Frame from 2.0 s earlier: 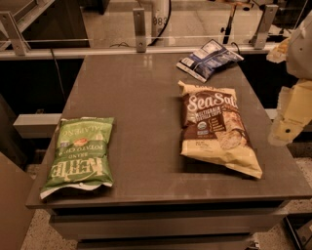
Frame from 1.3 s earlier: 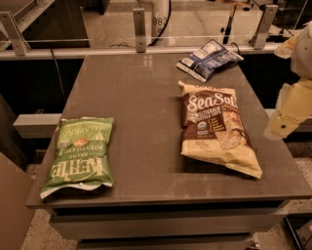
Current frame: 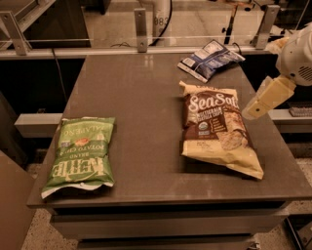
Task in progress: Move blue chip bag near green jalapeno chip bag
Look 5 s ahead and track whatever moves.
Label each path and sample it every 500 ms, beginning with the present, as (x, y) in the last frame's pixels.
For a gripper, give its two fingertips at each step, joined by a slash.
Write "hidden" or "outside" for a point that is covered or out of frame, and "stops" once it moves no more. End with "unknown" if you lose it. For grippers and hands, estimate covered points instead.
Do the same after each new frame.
blue chip bag: (209, 60) (209, 60) (209, 60) (209, 60) (209, 60) (209, 60) (209, 60) (209, 60) (208, 60) (206, 61) (202, 61)
robot gripper: (247, 115)/(267, 48) (231, 106)/(259, 46) (218, 97)/(254, 43) (212, 89)/(251, 42) (209, 84)/(249, 42) (206, 78)/(244, 45) (204, 71)/(239, 48) (201, 72)/(232, 50) (196, 70)/(226, 49) (191, 70)/(219, 49) (188, 69)/(211, 52)

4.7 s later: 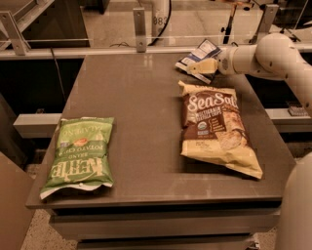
blue chip bag: (204, 61) (200, 61) (199, 60) (198, 59) (198, 58) (198, 58) (188, 53) (174, 48) (160, 50) (146, 52) (132, 55)
robot gripper: (189, 70)/(216, 49) (188, 69)/(208, 53) (188, 68)/(203, 56) (189, 68)/(199, 58) (190, 67)/(196, 60) (190, 67)/(196, 60) (180, 64)/(186, 56) (166, 61)/(173, 52) (155, 63)/(161, 52) (144, 66)/(149, 55) (133, 70)/(137, 57)

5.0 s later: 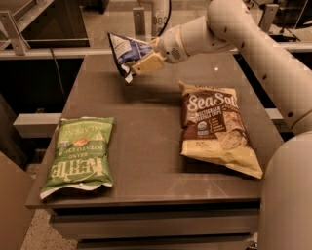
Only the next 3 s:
blue chip bag: (132, 55) (115, 63) (98, 72) (83, 83) (82, 93) (91, 102) (110, 113)
robot gripper: (133, 70)/(137, 57) (119, 78)/(121, 65) (104, 86)/(105, 74) (92, 95)/(91, 83) (92, 106)/(91, 93) (97, 116)/(95, 95) (103, 127)/(100, 83)

